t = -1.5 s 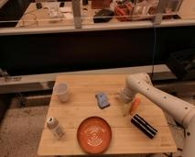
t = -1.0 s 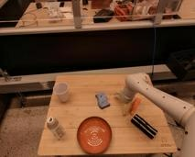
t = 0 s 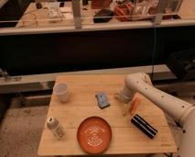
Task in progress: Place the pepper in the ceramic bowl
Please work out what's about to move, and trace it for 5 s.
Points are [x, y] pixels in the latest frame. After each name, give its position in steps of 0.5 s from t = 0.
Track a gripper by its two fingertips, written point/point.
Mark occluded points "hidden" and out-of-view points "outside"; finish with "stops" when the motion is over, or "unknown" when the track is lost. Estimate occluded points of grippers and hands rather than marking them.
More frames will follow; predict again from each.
orange pepper: [135, 106] [134, 105] [133, 105] [132, 105] [131, 104] [131, 104] [130, 104] [129, 103] [125, 106] [122, 108] [119, 111]
robot's right gripper: [123, 114]/[114, 98] [122, 114]/[114, 98] [124, 112]/[115, 97] [131, 110]/[122, 94] [137, 109]/[124, 95] [134, 109]/[124, 100] [132, 105]/[130, 104] [131, 104]/[130, 103] [129, 105]/[128, 104] [127, 107]/[126, 107] [125, 110]/[124, 109]

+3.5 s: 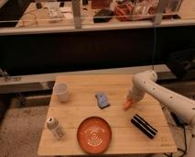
orange pepper: [129, 103] [125, 106] [122, 108] [119, 111] [115, 114] [112, 116] [108, 119] [105, 122] [102, 124] [98, 127] [95, 130]
robot's right gripper: [131, 104]/[130, 103] [129, 105]/[128, 104] [127, 107]/[126, 107] [125, 110]/[124, 109] [121, 114]/[119, 113] [113, 118]/[112, 118] [107, 121]/[105, 121] [102, 123]/[101, 122] [100, 124]/[98, 123] [100, 125]/[94, 123] [100, 126]/[92, 124]

